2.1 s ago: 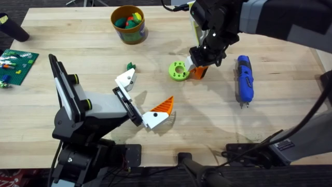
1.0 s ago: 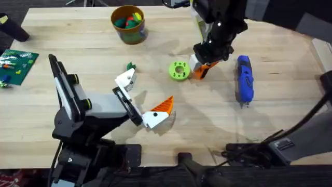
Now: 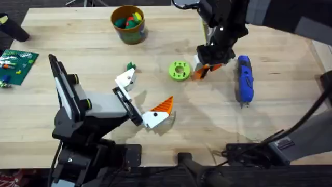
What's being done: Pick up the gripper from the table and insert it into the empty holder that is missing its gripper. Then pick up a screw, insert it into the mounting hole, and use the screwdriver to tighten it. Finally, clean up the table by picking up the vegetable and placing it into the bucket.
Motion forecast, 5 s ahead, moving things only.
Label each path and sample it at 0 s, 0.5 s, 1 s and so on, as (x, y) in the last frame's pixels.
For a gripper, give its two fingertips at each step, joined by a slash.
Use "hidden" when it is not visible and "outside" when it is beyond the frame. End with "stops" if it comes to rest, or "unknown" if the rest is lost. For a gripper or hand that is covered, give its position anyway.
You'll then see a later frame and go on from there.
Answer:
orange gripper finger with black pad: (200, 72) (202, 66) (205, 60) (207, 55) (199, 34) (190, 22) (181, 37) (176, 40) (169, 45) (161, 54) (154, 62)
robot's right gripper: (201, 71)/(210, 69) (205, 70)/(205, 70) (207, 70)/(207, 70) (212, 54)/(212, 54) (205, 26)/(205, 26) (197, 27)/(197, 27) (188, 39)/(188, 39) (182, 27)/(182, 27) (180, 53)/(180, 53) (171, 58)/(171, 58) (163, 62)/(163, 62)

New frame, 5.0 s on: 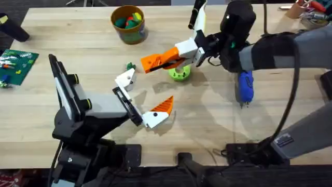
orange gripper finger with black pad: (154, 62) (155, 68) (153, 79) (149, 81) (147, 79) (146, 80) (144, 81) (144, 81) (143, 81) (142, 80) (140, 79)
robot's right gripper: (163, 62)/(163, 62) (163, 68)/(163, 68) (162, 78)/(162, 78) (159, 79)/(159, 79) (157, 77)/(157, 77) (157, 77)/(157, 77) (154, 78)/(154, 78) (154, 79)/(154, 79) (153, 79)/(153, 79) (152, 79)/(152, 79) (148, 77)/(148, 77)

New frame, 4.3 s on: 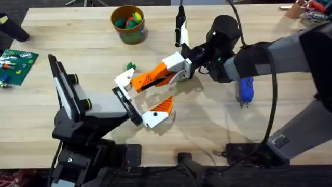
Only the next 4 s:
orange gripper finger with black pad: (143, 81) (141, 80) (138, 78) (136, 77) (134, 76) (133, 76) (134, 76) (137, 77) (138, 77)
robot's right gripper: (153, 78)/(153, 78) (149, 77)/(149, 77) (143, 74)/(143, 74) (141, 73)/(141, 73) (137, 72)/(137, 72) (135, 71)/(135, 71) (134, 69)/(136, 73) (129, 63)/(136, 78) (151, 31)/(151, 49)

